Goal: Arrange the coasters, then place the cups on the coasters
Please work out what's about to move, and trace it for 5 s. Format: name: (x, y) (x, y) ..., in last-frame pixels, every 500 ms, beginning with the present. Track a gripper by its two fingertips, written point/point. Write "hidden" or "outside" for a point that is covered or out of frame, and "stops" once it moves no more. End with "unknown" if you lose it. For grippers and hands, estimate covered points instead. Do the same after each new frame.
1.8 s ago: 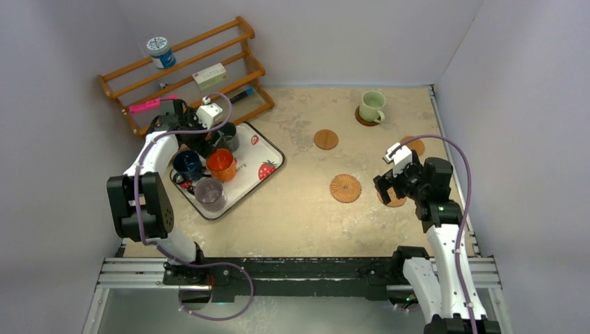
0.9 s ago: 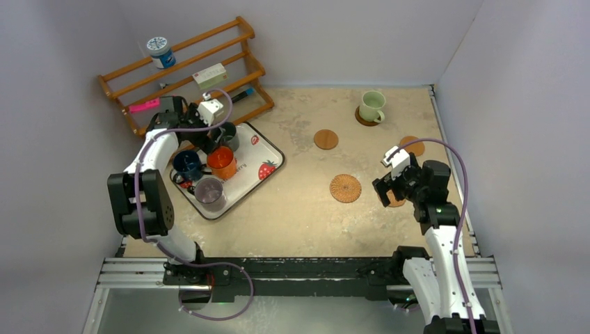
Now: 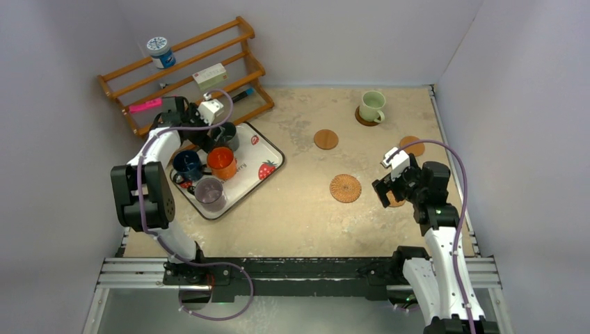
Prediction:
dark grey mug: (228, 137) (228, 137) (228, 137) (229, 136) (230, 135) (229, 133) (233, 128) (254, 124) (282, 124) (309, 130) (341, 137)
robot's left gripper: (200, 128)/(218, 144) (204, 132)/(219, 146) (210, 136)/(220, 146) (215, 140)/(219, 144) (216, 140)/(218, 142) (216, 138)/(219, 140) (219, 131)/(222, 134) (241, 127)/(244, 130) (267, 127)/(269, 130) (297, 128)/(299, 132) (328, 134)/(330, 138)
robot's right gripper: (375, 188)/(397, 170) (375, 188)/(397, 170) (375, 188)/(397, 170) (375, 188)/(397, 170) (375, 187)/(397, 170) (375, 188)/(397, 170) (375, 188)/(397, 170) (375, 188)/(397, 170) (376, 186)/(399, 169) (386, 177)/(412, 166) (396, 174)/(425, 167)

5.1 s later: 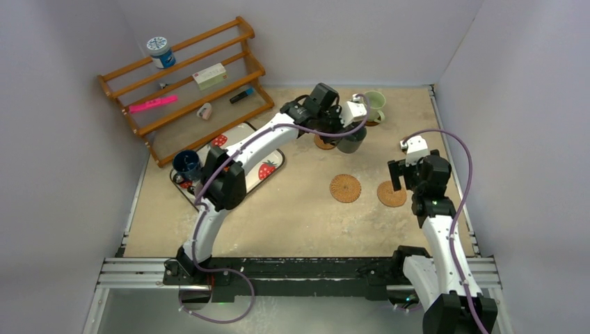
dark grey mug: (351, 138) (356, 143) (359, 142) (362, 143) (364, 145) stops
robot's left gripper: (338, 135)/(340, 139) (345, 142)/(347, 145) (349, 142)/(351, 145) (350, 143)/(357, 151) (351, 148)/(361, 160) (362, 160)/(370, 173) (346, 141)/(359, 161) (275, 116)/(294, 133) (222, 131)/(245, 143) (216, 135)/(239, 145) (218, 138)/(241, 149)
robot's right gripper: (397, 173)/(426, 166) (400, 172)/(429, 166) (400, 172)/(429, 165) (400, 172)/(429, 165) (401, 172)/(430, 165) (402, 172)/(431, 165) (396, 173)/(425, 166) (382, 160)/(408, 150) (365, 157)/(389, 145) (358, 153)/(382, 143) (362, 152)/(387, 142)

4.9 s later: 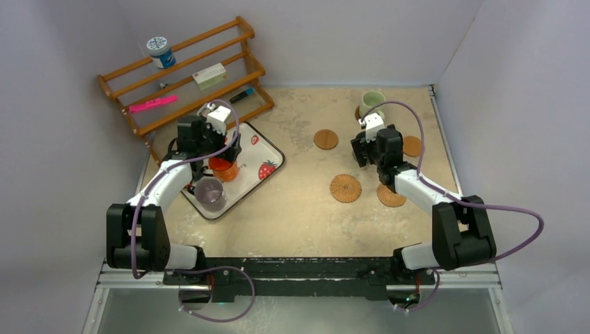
dark grey mug: (366, 148) (368, 148) (368, 148) (368, 148) (367, 150) (377, 146) (400, 143) (412, 144) (417, 135) stops
robot's right gripper: (362, 152)/(387, 142) (370, 155)/(394, 148) (366, 160)/(385, 153) (368, 159)/(378, 155) (372, 158)/(375, 157) (381, 157)/(384, 156) (403, 154)/(407, 154) (415, 155)/(419, 155) (419, 146)/(423, 146) stops

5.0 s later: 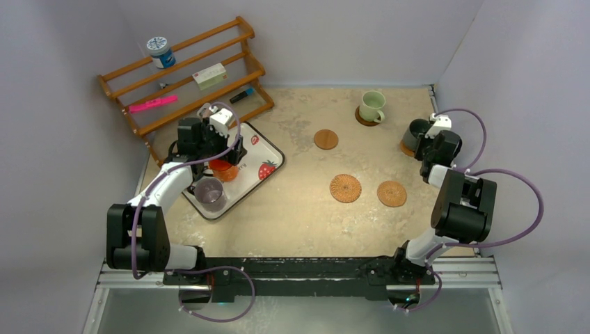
robot's left gripper: (225, 139)/(246, 151) (225, 139)/(246, 151) (225, 139)/(246, 151) (225, 139)/(246, 151) (225, 139)/(246, 151) (226, 140)/(247, 152) (226, 140)/(247, 152) (227, 140)/(247, 152) (227, 144)/(247, 157) (215, 141)/(236, 158) (208, 149)/(228, 167)
robot's right gripper: (418, 145)/(421, 145) (418, 146)/(421, 146) (418, 147)/(421, 147) (418, 146)/(421, 147) (418, 142)/(424, 143) (417, 142)/(426, 143) (417, 137)/(443, 138) (406, 146)/(434, 140) (395, 158)/(420, 150) stops

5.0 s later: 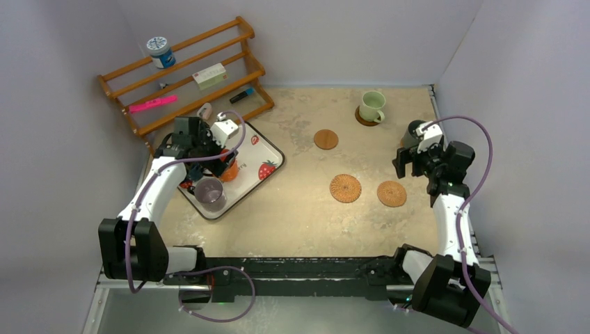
orange mug: (223, 165) (225, 166) (232, 162) (245, 155) (248, 152) stops
robot's left gripper: (209, 149)/(228, 167) (209, 154)/(227, 173) (215, 156)/(231, 174) (231, 150)/(248, 165) (235, 143)/(252, 159) (225, 138)/(242, 156) (228, 146)/(240, 163) (234, 156)/(240, 166) (236, 161)/(240, 166) (235, 152)/(240, 159) (237, 154)/(239, 157)

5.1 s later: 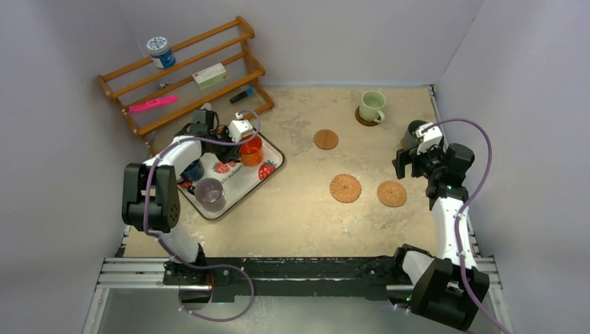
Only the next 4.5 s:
orange mug: (251, 150) (255, 142) (284, 121) (306, 119) (317, 120) (324, 123) (328, 126) stops
robot's left gripper: (237, 154)/(239, 157) (242, 146)/(244, 149) (270, 125)/(272, 128) (295, 122)/(298, 125) (310, 120)/(312, 123) (317, 125)/(319, 128) (316, 129)/(318, 132) stops
robot's right gripper: (393, 160)/(419, 150) (393, 160)/(419, 151) (393, 171)/(418, 159) (391, 176)/(415, 163) stops

